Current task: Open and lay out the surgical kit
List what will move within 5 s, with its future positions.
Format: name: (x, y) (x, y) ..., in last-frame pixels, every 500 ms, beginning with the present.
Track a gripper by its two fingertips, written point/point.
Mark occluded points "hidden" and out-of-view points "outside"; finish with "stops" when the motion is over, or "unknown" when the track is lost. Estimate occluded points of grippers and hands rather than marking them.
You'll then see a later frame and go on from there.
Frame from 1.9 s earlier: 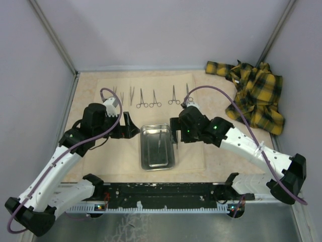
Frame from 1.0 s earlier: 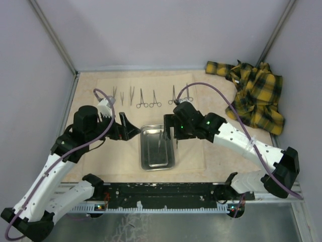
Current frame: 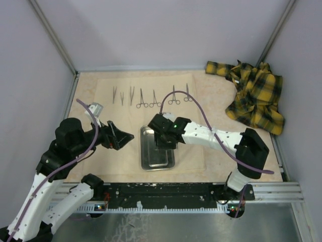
robot's left gripper: (121, 131)/(133, 136) (119, 133)/(131, 138) (115, 133)/(127, 139) (114, 132)/(125, 139) (113, 132)/(125, 138) (113, 132)/(125, 138) (113, 132)/(125, 138) (112, 130)/(125, 136) (116, 125)/(130, 127) (127, 126)/(141, 124) (141, 126)/(151, 123)
robot's right gripper: (157, 148)/(165, 148) (155, 151)/(160, 151) (156, 150)/(160, 150) (157, 150)/(160, 150) (158, 151)/(161, 151) (159, 151)/(161, 151) (160, 150)/(161, 150) (160, 150)/(161, 150) (164, 153)/(165, 153) (165, 153)/(165, 153) (166, 149)/(166, 149)

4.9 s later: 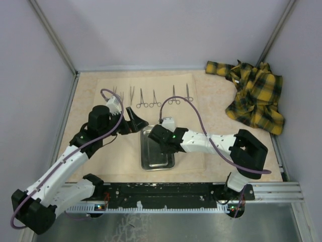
steel scalpel handle: hidden hidden hidden (164, 133) (166, 134) (169, 137) hidden hidden hidden hidden (182, 143)
robot's left gripper: (136, 125)/(148, 123) (150, 129)/(159, 125) (158, 130)/(165, 126) (164, 130)/(166, 129) (165, 130)/(166, 129) (165, 131)/(166, 131) (171, 128)/(171, 128) (175, 130)/(175, 130) (177, 133)/(177, 133) (177, 133)/(179, 132) (165, 121)/(168, 120)
robot's right gripper: (165, 149)/(165, 149) (167, 147)/(167, 147) (166, 145)/(167, 145) (165, 146)/(165, 146) (163, 146)/(169, 145) (169, 148)/(176, 148) (175, 146)/(179, 146) (178, 144)/(183, 144) (179, 146)/(181, 146) (181, 148)/(182, 148) (184, 148)/(184, 148)

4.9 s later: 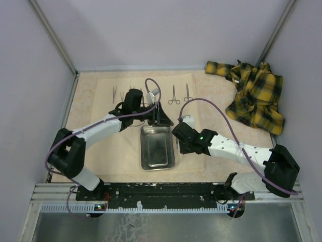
steel scalpel handle: (182, 143) (184, 140) (186, 140) stops
stainless steel tray: (157, 147) (157, 147) (157, 147) (157, 147) (157, 147) (157, 147) (157, 147) (153, 147) (149, 148) stops
robot's left gripper: (170, 124)/(173, 123) (152, 124)/(156, 123) (146, 125)/(150, 124) (145, 124)/(149, 123) (145, 125)/(149, 124) (144, 124)/(148, 123) (139, 120)/(143, 119) (135, 120)/(140, 119) (132, 118)/(137, 118) (120, 115)/(133, 112) (106, 115)/(122, 113)
robot's right gripper: (183, 148)/(183, 148) (185, 142)/(185, 142) (187, 146)/(187, 146) (186, 143)/(186, 143) (186, 143)/(188, 143) (186, 139)/(190, 139) (174, 142)/(178, 142) (170, 147)/(174, 146) (165, 148)/(169, 148) (182, 126)/(197, 127) (215, 121)/(229, 125)

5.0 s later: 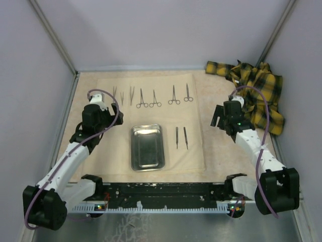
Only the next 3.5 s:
robot's left gripper: (105, 116)/(121, 114) (99, 122)/(115, 120) (97, 118)/(112, 116) (102, 116)/(117, 118) (103, 114)/(118, 116) stops
robot's right gripper: (215, 121)/(229, 125) (220, 126)/(235, 130) (222, 119)/(237, 122) (224, 117)/(238, 121) (223, 117)/(238, 120) (219, 117)/(234, 119) stops

